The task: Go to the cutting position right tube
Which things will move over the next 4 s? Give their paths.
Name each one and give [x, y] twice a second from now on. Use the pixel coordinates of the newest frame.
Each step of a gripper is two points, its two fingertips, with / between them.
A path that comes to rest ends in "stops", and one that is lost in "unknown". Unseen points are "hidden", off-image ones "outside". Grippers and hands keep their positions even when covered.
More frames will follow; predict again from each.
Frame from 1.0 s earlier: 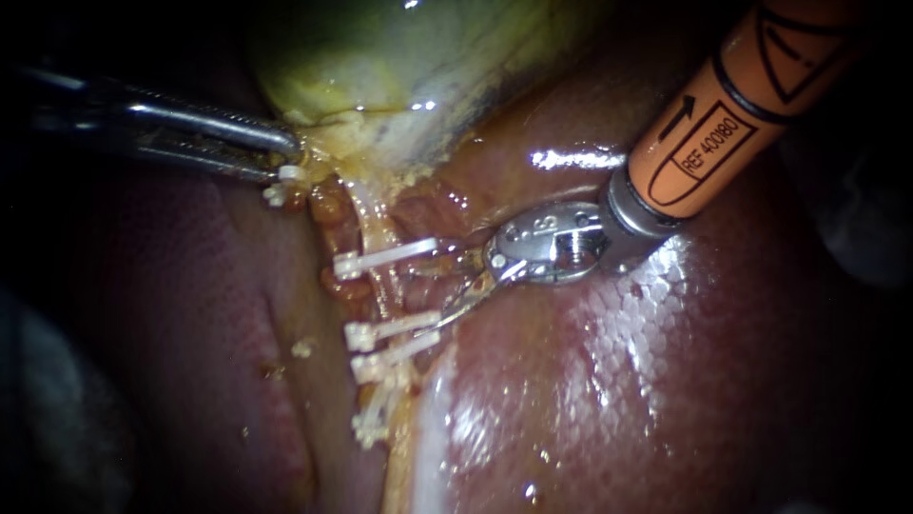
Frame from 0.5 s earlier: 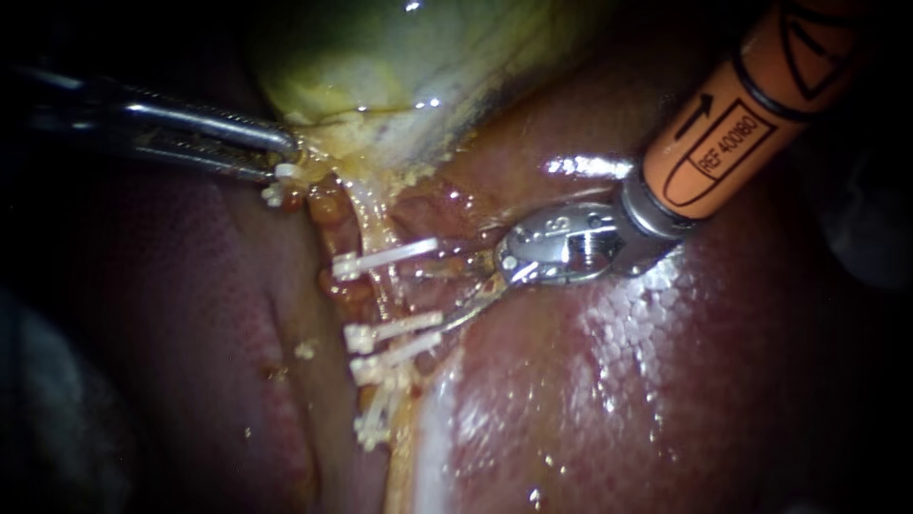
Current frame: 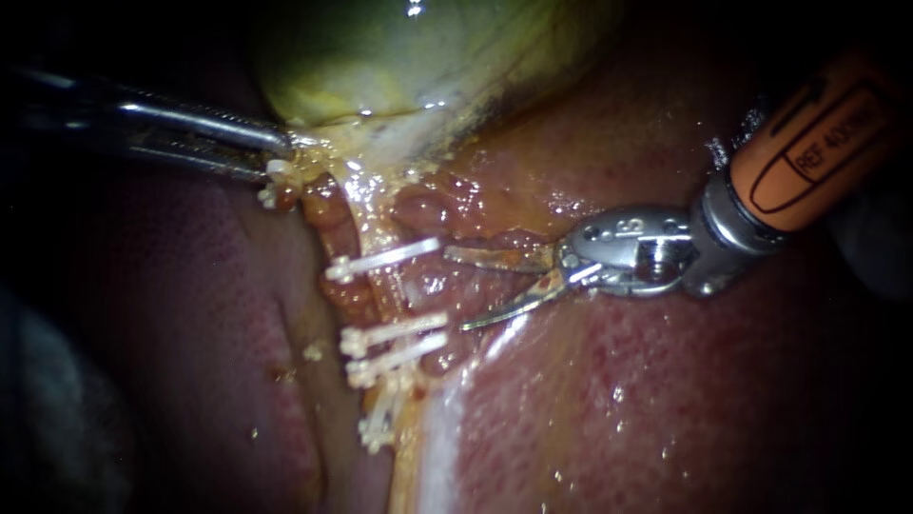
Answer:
right gripper: [445, 251]/[462, 327] [418, 267]/[427, 343] [387, 276]/[392, 346] [370, 282]/[369, 349] [356, 291]/[353, 353] [337, 299]/[340, 363] [315, 297]/[321, 364] [291, 292]/[298, 358] [271, 288]/[280, 353]

